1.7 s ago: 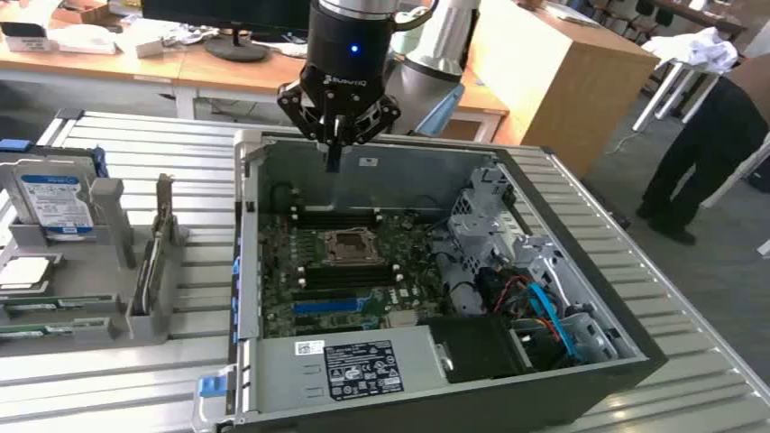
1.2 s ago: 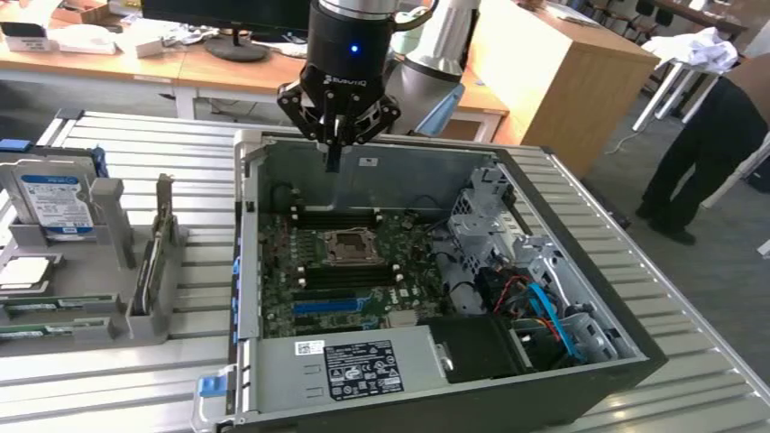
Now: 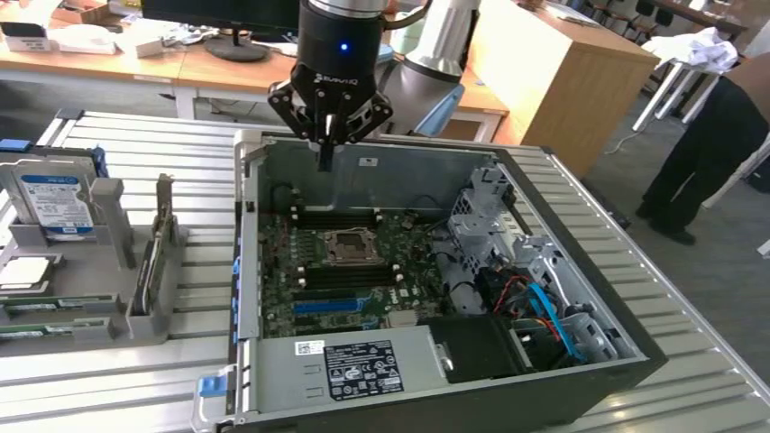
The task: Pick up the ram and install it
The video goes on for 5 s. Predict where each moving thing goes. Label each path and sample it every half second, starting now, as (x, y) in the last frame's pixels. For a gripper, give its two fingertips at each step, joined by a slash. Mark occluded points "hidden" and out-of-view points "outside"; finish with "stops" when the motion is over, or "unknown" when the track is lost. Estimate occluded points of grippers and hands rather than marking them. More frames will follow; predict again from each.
gripper: (323, 167)/(322, 167) (318, 166)/(317, 166) (313, 166)/(312, 166) (307, 165)/(307, 165) (301, 165)/(300, 165) (294, 164)/(294, 164) (287, 164)/(286, 164) (278, 163)/(277, 163) (268, 163)/(268, 163) (258, 162)/(257, 162) (247, 161)/(246, 161)

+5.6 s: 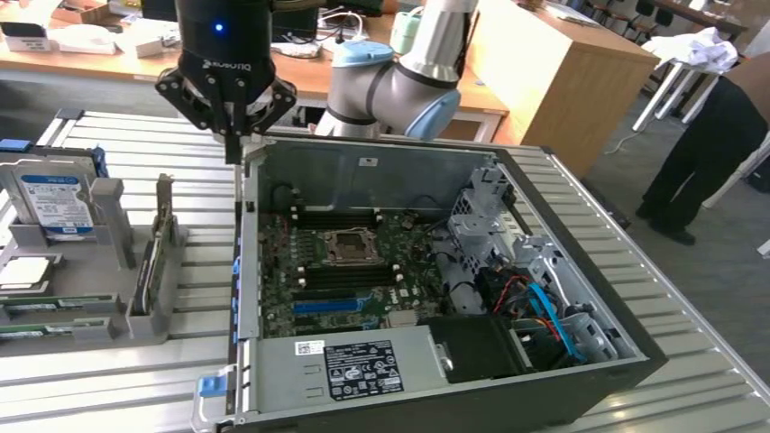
gripper: (234, 160)/(233, 160) (222, 159)/(222, 159) (211, 158)/(210, 158) (199, 157)/(198, 157) (187, 156)/(186, 156) (174, 155)/(174, 155) (163, 154)/(162, 154) (153, 153)/(152, 153) (143, 152)/(142, 152) (133, 151)/(132, 151) (124, 150)/(123, 150)

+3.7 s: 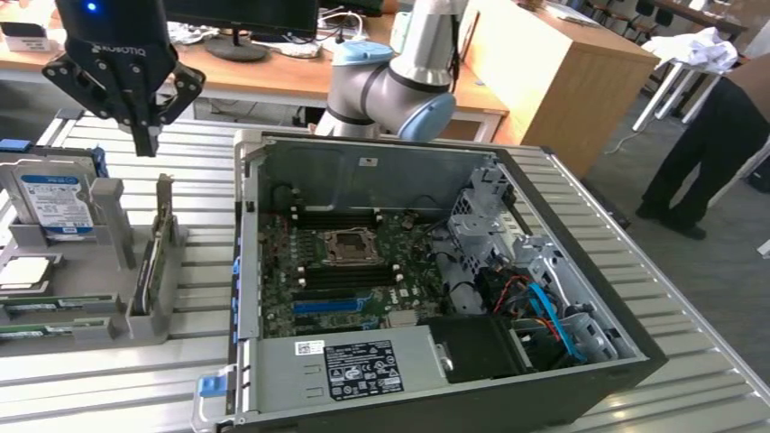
gripper: (149, 152)/(148, 152) (139, 152)/(138, 151) (130, 151)/(129, 151) (120, 150)/(119, 150) (109, 149)/(108, 149) (98, 149)/(97, 148) (88, 148)/(87, 148) (75, 147)/(75, 147) (63, 146)/(62, 146) (51, 145)/(50, 145) (38, 144)/(37, 144)

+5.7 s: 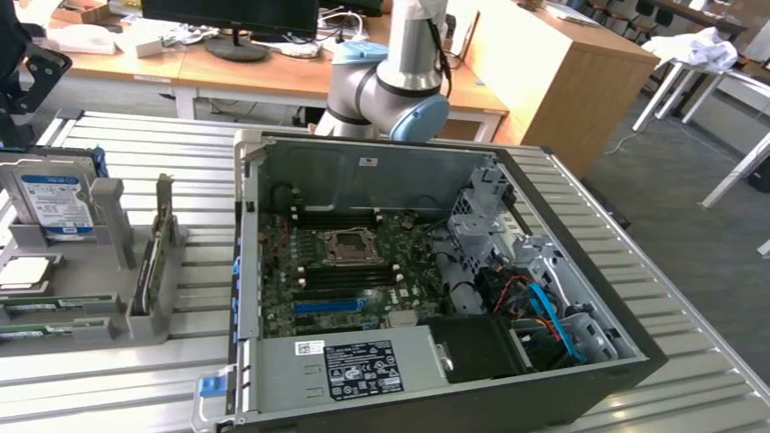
gripper: (26, 144)/(25, 144) (26, 144)/(25, 144) (23, 147)/(23, 147) (20, 152)/(19, 152) (16, 157)/(15, 157) (12, 162)/(11, 162) (9, 167)/(8, 167) (6, 171)/(5, 171) stops

